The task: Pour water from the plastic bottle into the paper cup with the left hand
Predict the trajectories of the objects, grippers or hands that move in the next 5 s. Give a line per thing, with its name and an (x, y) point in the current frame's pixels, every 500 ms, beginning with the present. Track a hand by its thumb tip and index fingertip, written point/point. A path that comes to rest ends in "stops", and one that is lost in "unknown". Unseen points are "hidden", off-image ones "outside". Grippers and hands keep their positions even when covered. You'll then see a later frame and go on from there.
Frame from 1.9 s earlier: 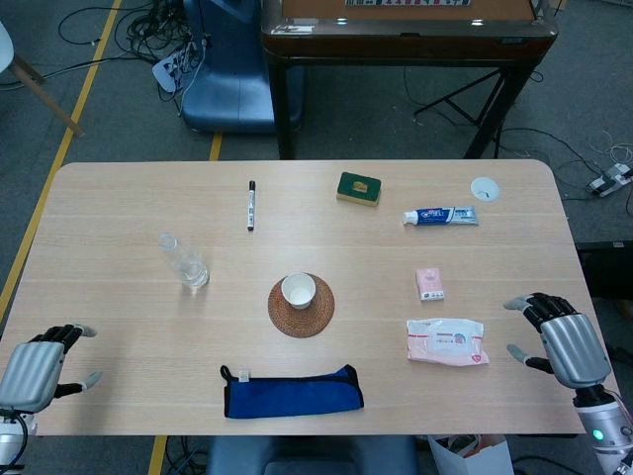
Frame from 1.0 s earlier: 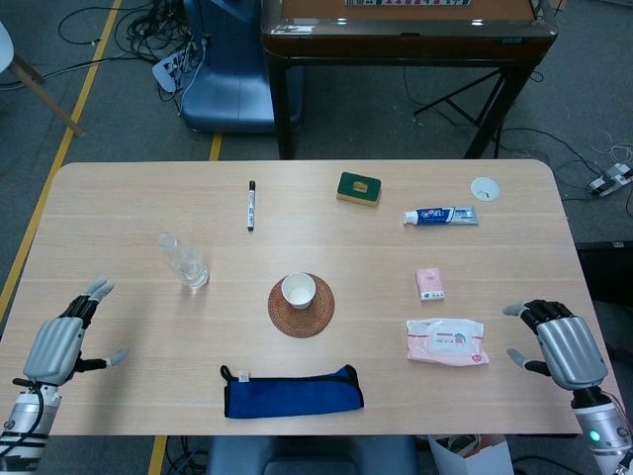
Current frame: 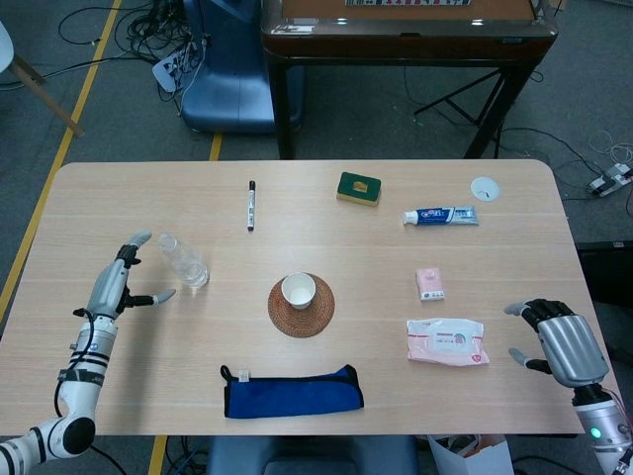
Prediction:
clear plastic bottle: (185, 261) (185, 261) (188, 262) (194, 262) (197, 262) (199, 262) (201, 262) (203, 266) (208, 272) (218, 278) (224, 283)
left robot hand: (175, 291)/(151, 234) (189, 282)/(165, 232) (201, 277)/(176, 228) (212, 274)/(187, 227) (217, 271)/(190, 227) (220, 268)/(189, 226) (223, 267)/(197, 235) (225, 267)/(205, 245) (232, 273)/(211, 250) (237, 290)/(221, 260) (236, 300)/(226, 268)

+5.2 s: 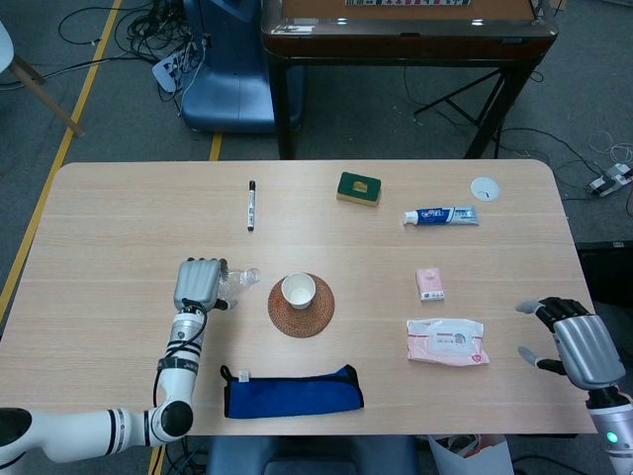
left robot hand: (235, 302)/(226, 269) (230, 303)/(231, 267) (231, 301)/(236, 267) (231, 300)/(238, 266) (230, 300)/(238, 266) (229, 301)/(238, 268) (228, 300)/(238, 267) (227, 299)/(237, 266) (226, 299)/(237, 265) (229, 299)/(240, 266) (232, 300)/(243, 267)

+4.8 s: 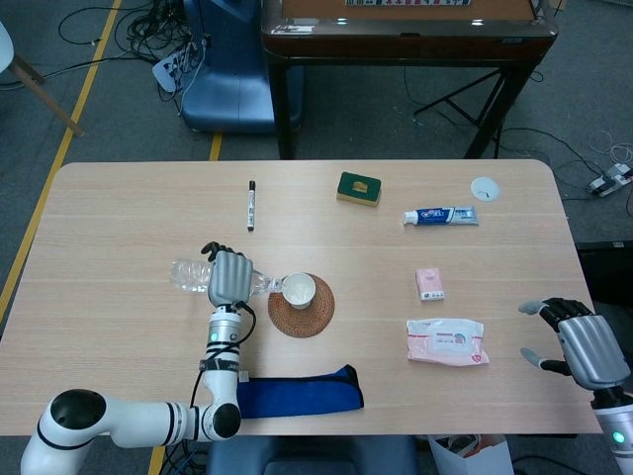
clear plastic bottle: (228, 279) (231, 280) (238, 284) (243, 284) (242, 277) (226, 273) (212, 272) (205, 275) stops
left robot hand: (230, 300)/(241, 266) (234, 301)/(245, 268) (242, 304)/(251, 270) (249, 301)/(254, 268) (255, 291)/(247, 260) (248, 280)/(229, 251) (236, 275)/(212, 249) (229, 276)/(206, 252) (224, 279)/(202, 254) (225, 283)/(203, 257) (221, 285)/(203, 249)

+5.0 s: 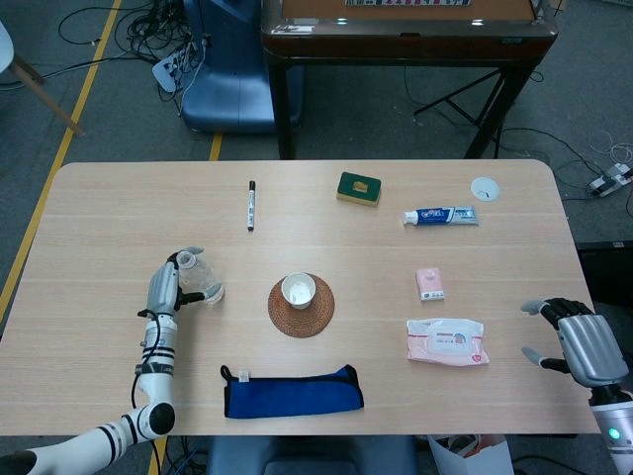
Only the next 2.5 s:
left robot hand: (221, 285)/(203, 249) (220, 286)/(198, 243) (209, 295)/(187, 245) (183, 306)/(164, 250) (134, 336)/(126, 286) (109, 375)/(109, 332)

